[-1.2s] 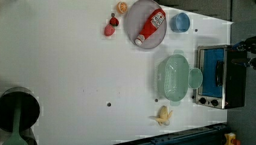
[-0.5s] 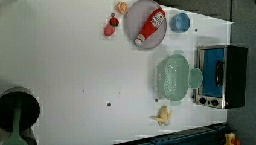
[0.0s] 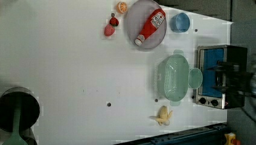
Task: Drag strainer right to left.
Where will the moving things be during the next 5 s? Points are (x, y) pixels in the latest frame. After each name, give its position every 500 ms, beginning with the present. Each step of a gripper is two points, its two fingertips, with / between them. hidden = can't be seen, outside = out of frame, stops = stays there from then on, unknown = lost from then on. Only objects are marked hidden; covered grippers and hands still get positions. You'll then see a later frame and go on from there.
green oval strainer: (174, 78) (174, 78) (173, 77) (169, 77) (161, 79) (152, 80) (141, 80) (129, 79) (118, 79) (110, 79) (104, 79)
black robot gripper: (210, 68)/(211, 87) (182, 72)/(183, 89) (164, 73)/(165, 90) (161, 71)/(162, 89) (152, 72)/(153, 90) (142, 73)/(142, 92) (129, 72)/(129, 93) (115, 70)/(115, 91) (102, 68)/(101, 90) (93, 69)/(94, 91) (88, 72)/(91, 93)

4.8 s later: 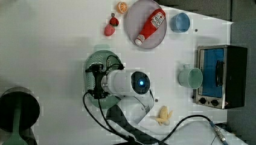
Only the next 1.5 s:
black robot gripper: (86, 71)/(88, 92) (94, 74)/(97, 95) (166, 60)/(167, 82) (229, 47)/(228, 71)

